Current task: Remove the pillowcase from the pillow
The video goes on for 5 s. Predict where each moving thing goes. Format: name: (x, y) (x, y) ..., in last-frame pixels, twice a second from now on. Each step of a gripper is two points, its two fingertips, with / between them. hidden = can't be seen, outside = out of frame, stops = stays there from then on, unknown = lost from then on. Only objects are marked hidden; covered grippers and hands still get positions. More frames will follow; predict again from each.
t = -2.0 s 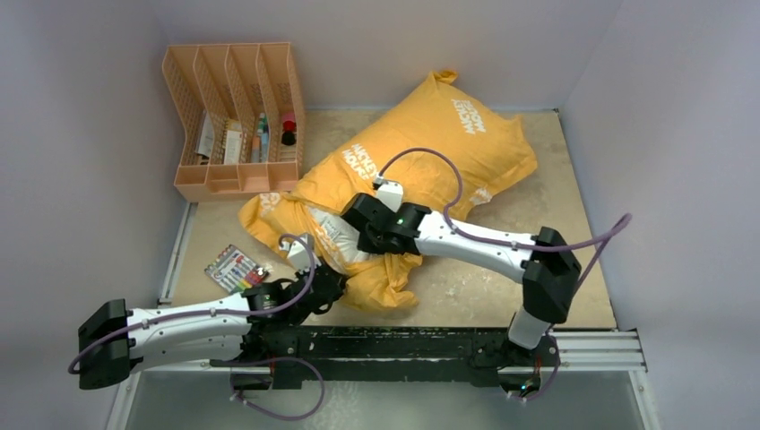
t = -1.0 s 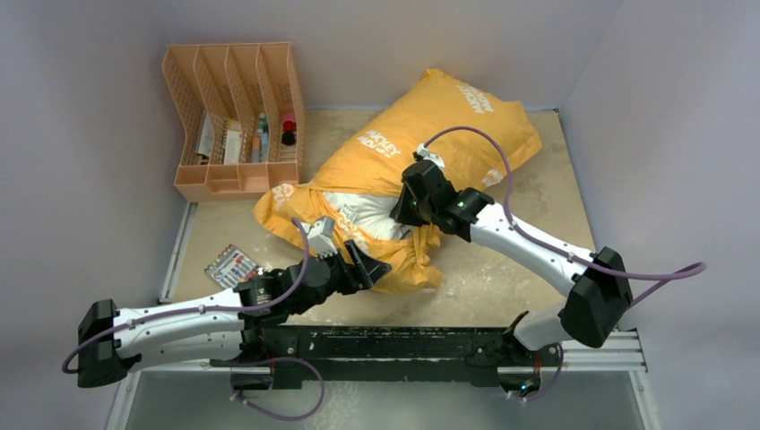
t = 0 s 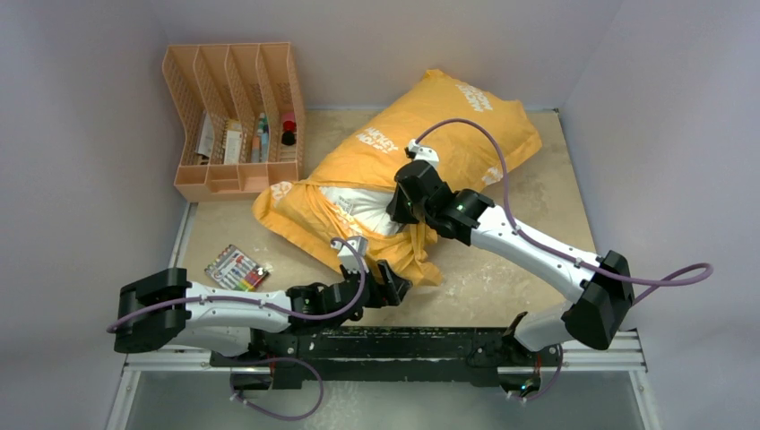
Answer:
yellow Mickey Mouse pillowcase: (403, 173) (401, 173) (394, 167) (404, 176) (411, 182) (413, 181) (413, 181) (416, 185) (417, 184) (420, 184) (423, 187)
white pillow: (414, 163) (414, 160) (410, 149) (417, 161) (422, 170) (421, 170) (420, 172) (423, 176) (424, 175) (428, 176) (432, 178)
robot's left gripper: (385, 281)/(410, 281) (390, 283)/(391, 283) (381, 312)/(383, 312) (378, 278)/(397, 280) (345, 241)/(373, 233) (365, 257)/(366, 257) (360, 278)/(360, 277) (367, 280)/(368, 280) (368, 282)/(369, 282) (366, 283)/(369, 282) (388, 258)/(411, 259)
robot's right gripper: (390, 207)/(391, 207) (392, 200)/(392, 200) (399, 152)/(399, 152) (401, 212)/(401, 212) (399, 215)/(399, 215) (397, 213)/(397, 213) (388, 201)/(388, 201) (393, 234)/(413, 231) (411, 281)/(429, 289) (411, 282)/(411, 282) (420, 292)/(420, 292)

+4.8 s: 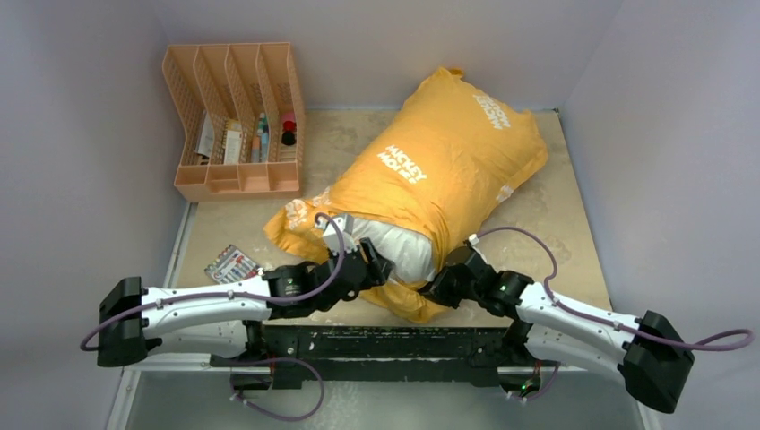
white pillow: (432, 178) (430, 177) (428, 174) (427, 171) (428, 170) (432, 168) (435, 168) (435, 168) (435, 168) (433, 163) (430, 159)
robot's left gripper: (374, 266)/(392, 263) (393, 269)/(417, 275) (398, 252)/(400, 252) (387, 232)/(389, 232) (391, 231)/(392, 232) (396, 226)/(397, 227) (406, 217)/(407, 217) (410, 222)/(411, 222) (406, 221)/(407, 221) (386, 208)/(387, 208) (382, 183)/(384, 183)
robot's right gripper: (419, 294)/(419, 294) (418, 287)/(418, 287) (417, 284)/(417, 284) (414, 289)/(414, 289) (423, 291)/(423, 291) (415, 281)/(415, 281) (410, 276)/(425, 284) (400, 269)/(425, 276) (411, 275)/(411, 275) (391, 268)/(391, 268) (419, 305)/(419, 305)

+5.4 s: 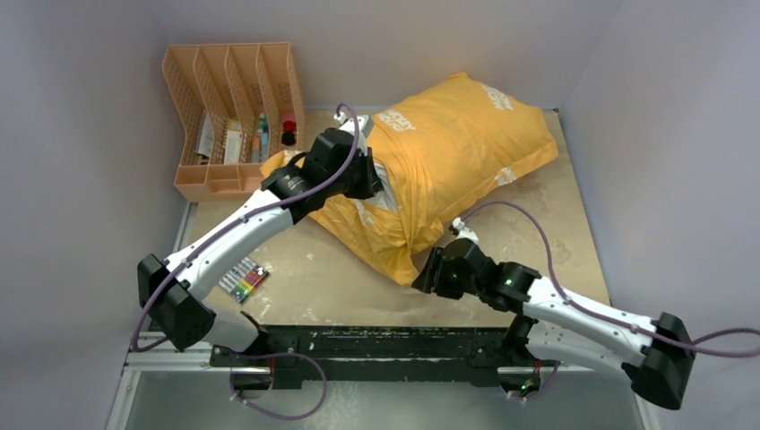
yellow Mickey Mouse pillowcase: (419, 169) (430, 182) (430, 182) (431, 183) (433, 184) (432, 184) (427, 186) (423, 190) (420, 186) (420, 181) (423, 180)
white pillow: (429, 157) (439, 169) (439, 169) (441, 171) (442, 173) (438, 175) (431, 179) stops
robot's left gripper: (381, 184)/(383, 184) (403, 216)/(404, 217) (405, 221)/(407, 221) (402, 213)/(403, 213) (407, 206)/(409, 206) (365, 226)/(366, 227) (365, 234)/(366, 234) (364, 237)/(365, 237) (359, 239)/(360, 239) (355, 250)/(355, 250) (342, 253)/(347, 253)
robot's right gripper: (413, 285)/(428, 289) (410, 253)/(427, 266) (411, 242)/(429, 262) (412, 258)/(412, 258) (404, 281)/(404, 281) (428, 256)/(428, 256) (435, 256)/(440, 256) (408, 242)/(426, 227) (393, 235)/(407, 227) (440, 201)/(440, 201) (403, 225)/(419, 218)

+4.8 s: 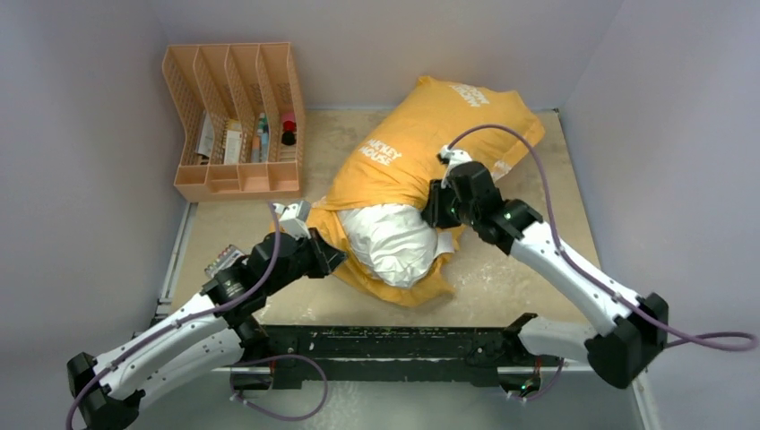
yellow Mickey Mouse pillowcase: (424, 178) (422, 183) (423, 184) (429, 178) (434, 174) (437, 177) (440, 180) stops
white pillow: (426, 182) (428, 182) (431, 180) (437, 174) (440, 172) (439, 179) (437, 186) stops
robot's left gripper: (346, 254)/(347, 254) (321, 246)/(337, 242) (334, 237)/(342, 235) (330, 235)/(331, 235) (321, 238)/(322, 238) (328, 239)/(329, 238) (309, 250)/(323, 243) (307, 244)/(321, 237) (297, 247)/(312, 240) (282, 247)/(301, 237) (284, 249)/(303, 238)
robot's right gripper: (421, 214)/(429, 213) (360, 259)/(382, 241) (385, 243)/(397, 238) (414, 213)/(414, 213) (431, 198)/(431, 198) (454, 205)/(454, 205) (435, 244)/(439, 243) (415, 248)/(431, 240) (390, 254)/(402, 239) (349, 265)/(364, 243) (370, 242)/(372, 239)

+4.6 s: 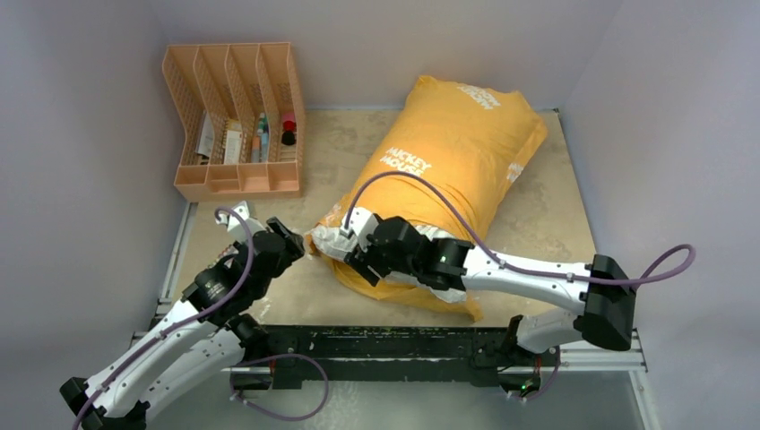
yellow Mickey Mouse pillowcase: (439, 186) (441, 186) (442, 185) (442, 186) (444, 183) (444, 181) (451, 179) (453, 177) (447, 175) stops
white pillow: (435, 192) (436, 189) (437, 187) (436, 193) (436, 195) (435, 195) (429, 201) (424, 200) (419, 189) (415, 184) (412, 181)
robot's left gripper: (281, 247)/(299, 237) (288, 250)/(306, 239) (327, 239)/(343, 227) (340, 235)/(340, 234) (336, 238)/(337, 238) (335, 238)/(336, 238) (325, 237)/(325, 236) (318, 235)/(319, 234) (300, 196)/(312, 189) (299, 244)/(318, 232) (334, 261)/(355, 254)
robot's right gripper: (355, 267)/(369, 243) (371, 237)/(371, 237) (366, 238)/(366, 238) (349, 239)/(363, 224) (340, 210)/(367, 189) (359, 201)/(365, 196) (387, 167)/(387, 167) (405, 188)/(430, 179) (420, 255)/(439, 252) (398, 242)/(405, 241) (388, 241)/(404, 241)

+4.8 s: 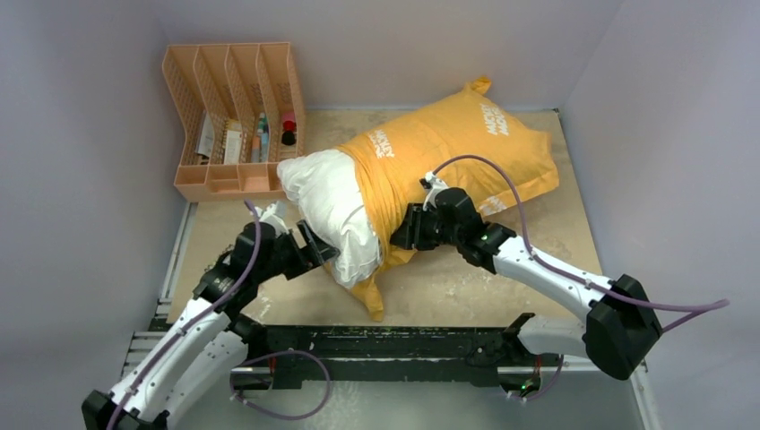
yellow Mickey Mouse pillowcase: (445, 170) (444, 169) (443, 167) (442, 166) (443, 165) (441, 174) (442, 177) (452, 176) (454, 182) (457, 189) (461, 198)
white pillow: (412, 182) (412, 179) (411, 175) (411, 172) (407, 176) (405, 187) (404, 192) (409, 194) (411, 197) (413, 205) (420, 218)
robot's left gripper: (318, 261)/(338, 251) (352, 250)/(353, 249) (349, 244)/(350, 244) (334, 229)/(335, 228) (317, 220)/(318, 220) (313, 249)/(314, 248) (328, 254)/(343, 249) (319, 253)/(320, 252) (295, 260)/(315, 248) (272, 231)/(299, 216) (306, 216)/(334, 205)
robot's right gripper: (390, 240)/(400, 239) (396, 266)/(412, 267) (381, 254)/(393, 257) (393, 238)/(393, 238) (425, 224)/(425, 224) (424, 226)/(444, 224) (389, 227)/(404, 223) (450, 206)/(450, 206) (439, 182)/(461, 179) (384, 176)/(399, 170) (403, 233)/(404, 233)

